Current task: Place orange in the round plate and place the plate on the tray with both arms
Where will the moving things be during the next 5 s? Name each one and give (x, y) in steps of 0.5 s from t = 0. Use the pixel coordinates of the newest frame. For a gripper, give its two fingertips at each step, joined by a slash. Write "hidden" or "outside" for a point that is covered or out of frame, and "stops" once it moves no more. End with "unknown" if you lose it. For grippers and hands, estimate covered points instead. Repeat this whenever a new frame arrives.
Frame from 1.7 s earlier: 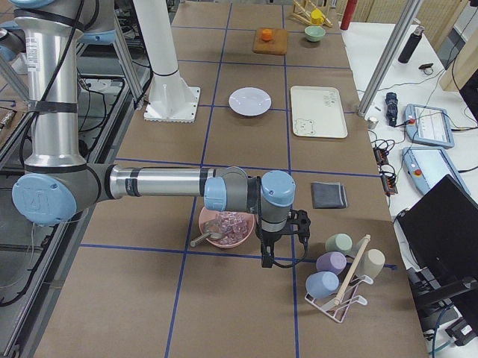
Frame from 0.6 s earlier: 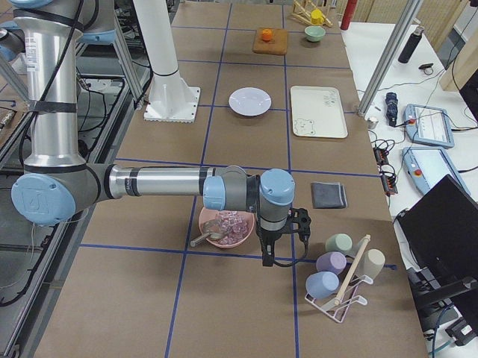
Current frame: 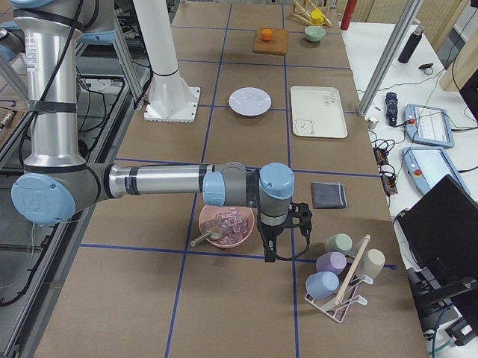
robot's left gripper: outside/(274, 5) (281, 8)/(279, 15) (277, 22)/(277, 28) (272, 28)/(271, 34) (270, 30)/(269, 36) (269, 33)/(269, 40) (269, 34)/(269, 40) (268, 34)/(268, 40) (267, 34)/(266, 40) (267, 33)/(266, 38) (275, 25)/(276, 30)
robot's right gripper: (267, 232)/(268, 258) (268, 230)/(270, 256) (267, 232)/(268, 259) (267, 228)/(268, 254) (268, 226)/(269, 253) (269, 225)/(270, 252) (269, 225)/(270, 251) (269, 224)/(270, 251) stops

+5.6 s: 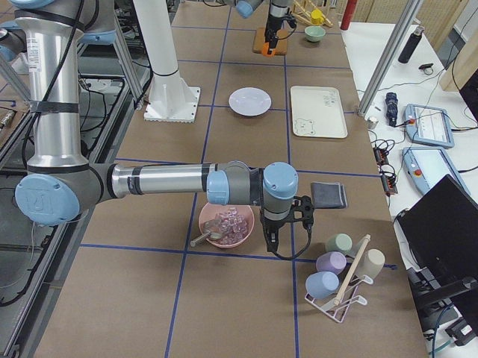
orange: (268, 50) (260, 70) (252, 90) (249, 99) stops
robot's left gripper: (265, 52)/(268, 58) (256, 83)/(259, 90) (250, 94)/(253, 102) (249, 97)/(251, 106) (255, 88)/(258, 97) (276, 62)/(279, 69) (295, 40)/(297, 49) (298, 32)/(300, 41) stops
robot's right gripper: (270, 219)/(271, 246) (270, 216)/(270, 242) (271, 212)/(270, 238) (271, 210)/(270, 236) (276, 192)/(277, 217) (289, 144)/(288, 165) (281, 120)/(277, 139) (263, 109)/(260, 127) (256, 105)/(252, 122) (254, 103)/(250, 120) (252, 102)/(248, 119)

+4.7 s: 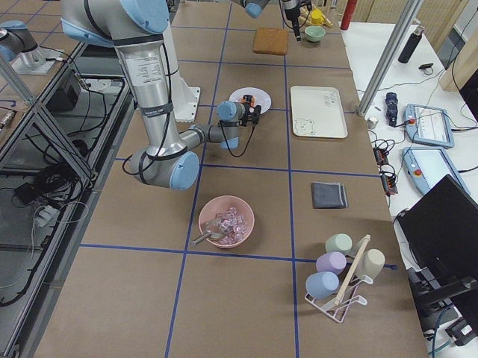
orange: (248, 101) (248, 101) (249, 101) (251, 100) (263, 93) (274, 86) (287, 87) (302, 93) (316, 100) (319, 103) (319, 104)
white round plate: (249, 101) (249, 101) (249, 101) (251, 100) (262, 94) (273, 87) (286, 88) (300, 96) (313, 103) (317, 107) (317, 107)
robot's right gripper: (252, 103)/(249, 120) (252, 101)/(248, 118) (252, 101)/(248, 117) (252, 100)/(248, 115) (252, 103)/(251, 105) (263, 93)/(262, 94) (293, 94)/(293, 95) (307, 105)/(306, 106) (312, 107)/(310, 109) (313, 110)/(309, 122) (305, 121)/(303, 136)

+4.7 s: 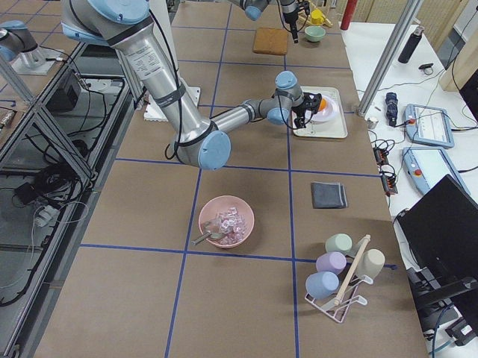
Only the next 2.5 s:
robot's left gripper: (295, 35)/(297, 45) (295, 31)/(296, 40) (292, 5)/(291, 14) outside/(279, 0) outside outside
robot's right gripper: (310, 112)/(305, 128) (299, 135)/(299, 150) (284, 184)/(289, 204) (275, 218)/(280, 243) (271, 227)/(274, 252) (269, 232)/(271, 258)

